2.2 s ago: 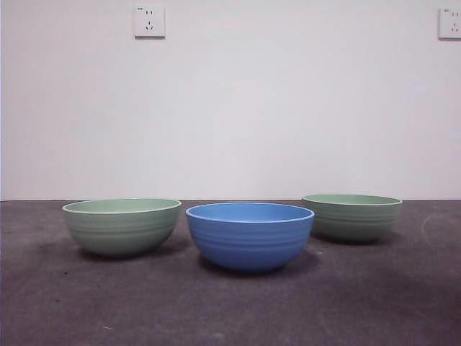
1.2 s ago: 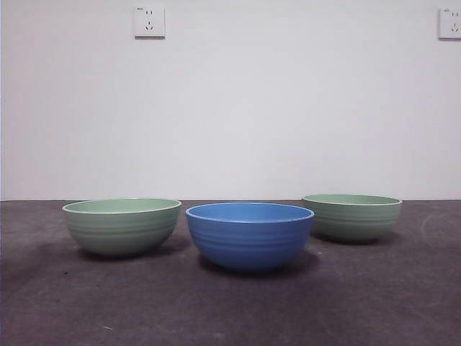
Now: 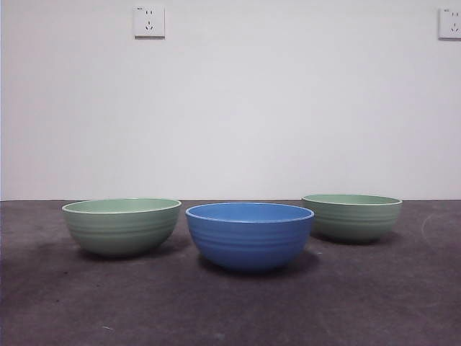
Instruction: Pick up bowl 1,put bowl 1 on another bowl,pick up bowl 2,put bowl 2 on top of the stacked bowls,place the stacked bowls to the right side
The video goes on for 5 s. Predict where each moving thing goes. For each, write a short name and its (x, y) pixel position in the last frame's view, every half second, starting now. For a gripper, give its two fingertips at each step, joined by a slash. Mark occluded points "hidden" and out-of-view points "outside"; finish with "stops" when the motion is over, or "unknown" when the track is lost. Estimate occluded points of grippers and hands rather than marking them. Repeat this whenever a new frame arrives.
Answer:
green bowl: (352, 218) (352, 218) (352, 218) (352, 218) (352, 218) (352, 216) (350, 203) (324, 168) (280, 159) (256, 201) (253, 218)
right gripper: outside (428, 24)/(460, 52) (399, 81)/(460, 106) (373, 149)/(440, 168) (369, 190)/(415, 201) (382, 205)/(402, 209) (389, 199)/(396, 201) (365, 163)/(372, 164) (322, 153)/(330, 154) (299, 194)/(306, 194) (290, 206)/(305, 206)

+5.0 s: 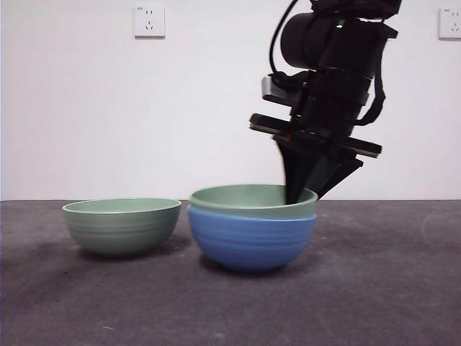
green bowl: (122, 226) (122, 226) (122, 226) (122, 226) (122, 226) (131, 194) (192, 179) (246, 202) stops
left gripper: outside (0, 105)/(25, 76) (8, 165)/(69, 142) (42, 197)/(100, 190) (58, 219)/(89, 215) (85, 187)/(91, 186) (144, 174)/(150, 173) (194, 192)/(205, 189) (177, 155)/(218, 147) outside outside
right gripper: (290, 208)/(305, 208) (274, 173)/(305, 178) (312, 36)/(346, 49) outside outside outside outside outside outside (269, 143)/(335, 166) (273, 210)/(316, 225)

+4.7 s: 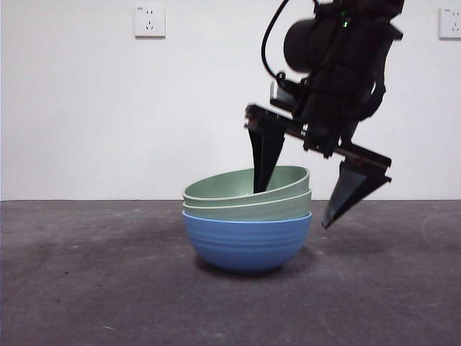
green bowl: (247, 218) (246, 218) (251, 210) (335, 203) (364, 206) (363, 210) stops
green bowl: (246, 202) (245, 202) (252, 193) (336, 187) (365, 193) (364, 197) stops
blue bowl: (246, 237) (245, 237) (250, 228) (335, 218) (364, 219) (363, 223) stops
right gripper: (258, 205)/(324, 227) (285, 213)/(308, 223) (296, 199)/(315, 205) (375, 194)/(393, 199) (397, 203)/(419, 211) (399, 164)/(435, 176) (442, 50)/(456, 67) outside outside outside outside

